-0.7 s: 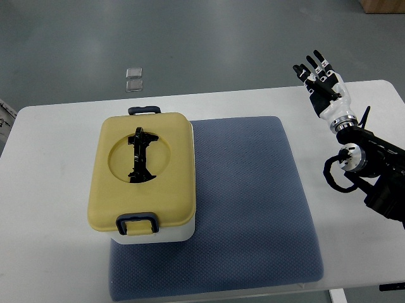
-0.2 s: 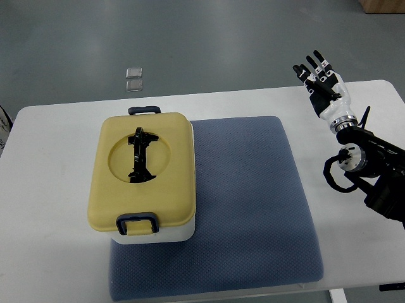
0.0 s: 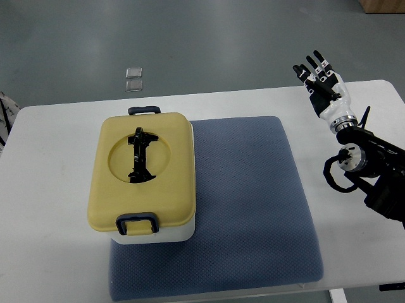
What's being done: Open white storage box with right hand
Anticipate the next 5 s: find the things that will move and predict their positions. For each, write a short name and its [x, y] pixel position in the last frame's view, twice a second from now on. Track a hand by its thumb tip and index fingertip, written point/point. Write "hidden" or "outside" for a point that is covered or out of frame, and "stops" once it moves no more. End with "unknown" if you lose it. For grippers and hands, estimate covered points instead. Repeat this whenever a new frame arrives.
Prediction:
yellow box lid with black handle: [143, 170] [143, 170] [143, 170] [143, 170] [143, 170] [143, 170] [143, 170] [143, 170] [143, 170] [144, 170] [142, 157]
white and black robot hand: [338, 97]/[316, 51] [339, 96]/[317, 51] [341, 95]/[317, 50] [340, 86]/[313, 41] [267, 72]/[238, 19] [185, 72]/[149, 19] [166, 142]/[102, 126] [178, 160]/[117, 156] [168, 159]/[123, 159] [157, 157]/[128, 162] [149, 142]/[127, 149]
human hand on the right: outside outside outside outside outside outside outside outside outside [43, 40]/[61, 51] [54, 39]/[67, 49]

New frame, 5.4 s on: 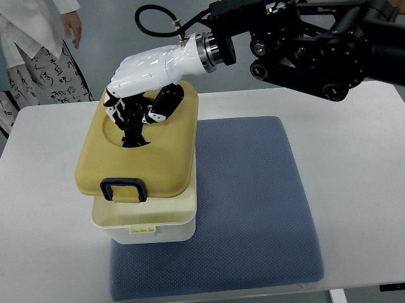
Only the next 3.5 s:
yellow box lid with black handle: [139, 139] [204, 98] [254, 115] [259, 137] [251, 154] [252, 158] stops
white and black robot hand: [145, 121]/[122, 128] [214, 81]/[194, 82] [267, 103]/[249, 100] [272, 127]/[256, 122] [262, 145]/[241, 130] [255, 138]/[232, 98] [276, 99]/[268, 54] [318, 86]/[307, 42]
human hand on the right: [68, 37]/[77, 48] [87, 21]/[92, 27] outside [70, 5]/[80, 4] outside outside outside [104, 5]/[109, 11]

